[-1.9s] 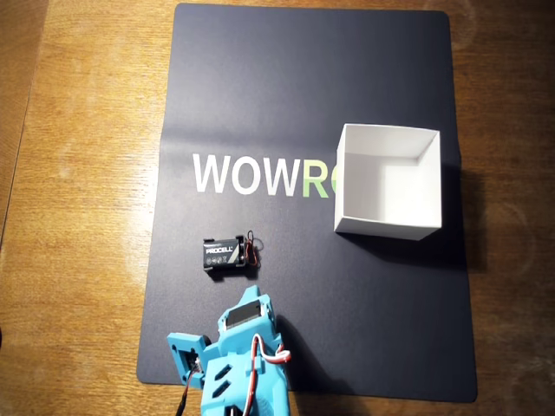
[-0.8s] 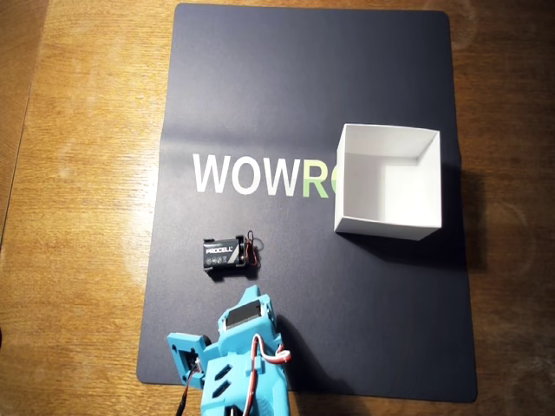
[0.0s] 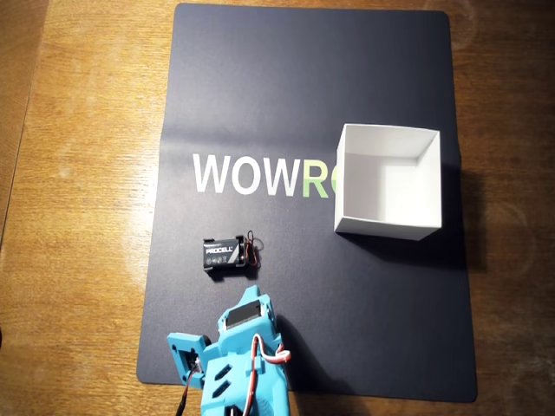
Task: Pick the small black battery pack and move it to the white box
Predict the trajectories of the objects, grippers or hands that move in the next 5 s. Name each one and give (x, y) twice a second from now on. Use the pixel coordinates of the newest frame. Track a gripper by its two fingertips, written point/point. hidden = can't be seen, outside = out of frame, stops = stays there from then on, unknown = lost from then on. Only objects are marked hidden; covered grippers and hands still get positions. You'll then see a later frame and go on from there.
blue robot gripper: (253, 287)/(255, 294) (253, 287)/(255, 294) (253, 287)/(255, 294) (253, 287)/(255, 294) (253, 287)/(255, 294) (248, 281)/(250, 289) (240, 273)/(242, 280) (232, 264)/(234, 271) (227, 250)/(232, 274) (223, 236)/(232, 279) (220, 222)/(233, 283)

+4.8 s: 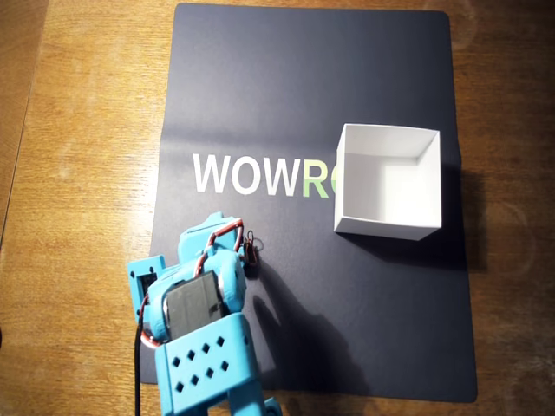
blue robot gripper: (220, 227)/(232, 283) (218, 214)/(233, 283) (217, 203)/(233, 281) (216, 199)/(232, 274) (217, 203)/(233, 276) (219, 215)/(233, 280) (218, 226)/(230, 278) (218, 228)/(229, 273) (218, 230)/(229, 272) (219, 233)/(229, 272) (220, 234)/(229, 271)

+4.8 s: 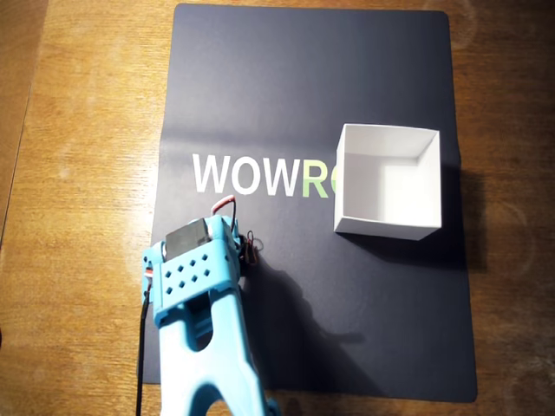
black battery pack: (226, 253) (226, 253) (226, 253) (227, 254) (228, 255) (227, 256) (227, 258) (227, 258) (228, 261) (229, 263) (230, 265)
blue robot gripper: (219, 234)/(229, 271) (220, 235)/(229, 271) (220, 236)/(229, 271) (221, 238)/(230, 272) (223, 237)/(232, 273) (222, 234)/(233, 274) (221, 235)/(232, 278) (220, 236)/(232, 279) (222, 244)/(232, 280) (223, 248)/(232, 280) (225, 250)/(232, 281)

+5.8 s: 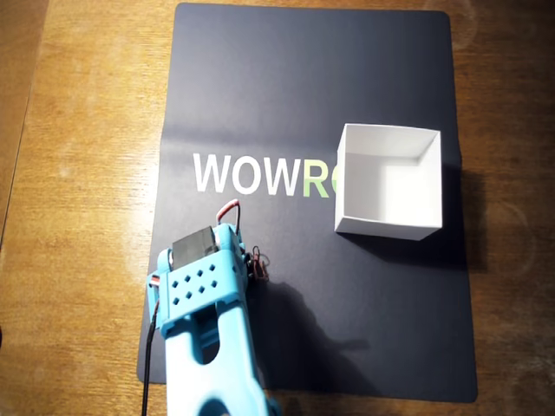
black battery pack: (232, 267) (230, 263) (227, 258) (234, 222) hidden hidden hidden hidden hidden hidden hidden
blue robot gripper: (227, 252)/(235, 283) (225, 248)/(232, 278) (222, 244)/(230, 274) (229, 207)/(236, 238) (254, 173)/(256, 206) (300, 158)/(297, 192) (356, 144)/(347, 178) (396, 142)/(383, 175) (391, 155)/(380, 186) (387, 156)/(376, 186) (382, 156)/(373, 185)

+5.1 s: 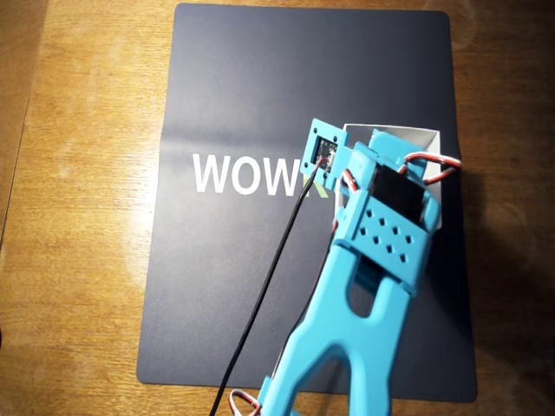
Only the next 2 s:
blue robot gripper: (382, 156)/(372, 185) (381, 151)/(371, 188) (373, 130)/(360, 184) (322, 99)/(313, 168) (248, 150)/(252, 217)

